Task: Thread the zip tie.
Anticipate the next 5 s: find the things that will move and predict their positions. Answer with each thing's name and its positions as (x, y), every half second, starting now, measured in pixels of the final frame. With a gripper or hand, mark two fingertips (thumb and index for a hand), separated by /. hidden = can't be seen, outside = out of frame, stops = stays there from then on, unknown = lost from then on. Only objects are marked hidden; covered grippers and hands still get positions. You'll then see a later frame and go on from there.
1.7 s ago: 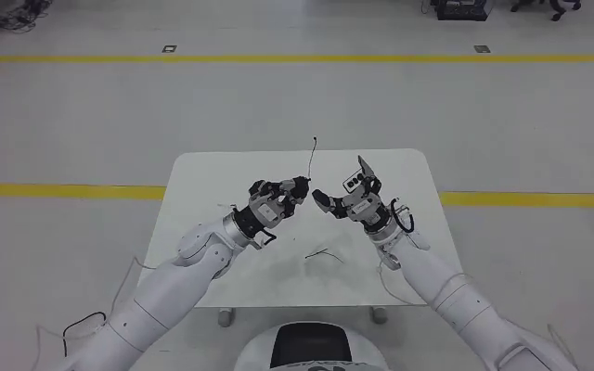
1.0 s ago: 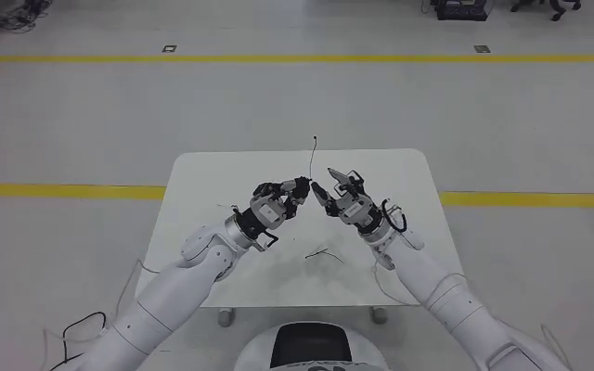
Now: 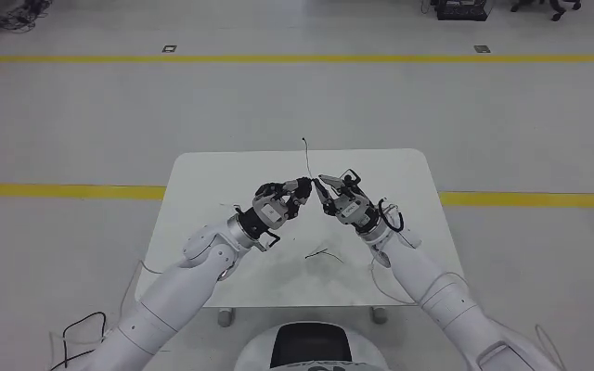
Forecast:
thin black zip tie: (307, 160) (304, 163) (312, 162) (325, 170) (315, 167) (310, 169) (308, 172) (307, 175) (309, 179) (312, 183) (314, 185)
robot's right gripper: (320, 174)/(315, 180) (318, 176)/(315, 179) (314, 180)/(313, 180) (310, 183)/(310, 184) (311, 186)/(311, 186) (313, 187)/(313, 188) (317, 188)/(317, 188) (320, 188)/(320, 189) (322, 189)/(321, 190) stops

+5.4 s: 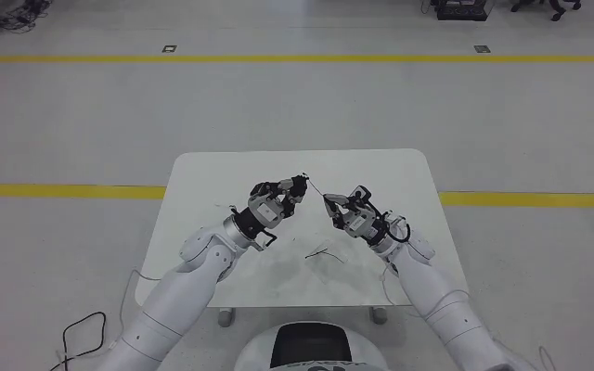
thin black zip tie: (315, 186) (315, 188) (316, 189) (316, 190) (311, 196) (307, 195) stops
robot's right gripper: (324, 194)/(323, 195) (323, 195)/(323, 196) (322, 197)/(322, 197) (323, 197)/(323, 198) (337, 185)/(312, 216) (371, 183)/(334, 215) (388, 178)/(349, 202) (399, 177)/(356, 198) stops

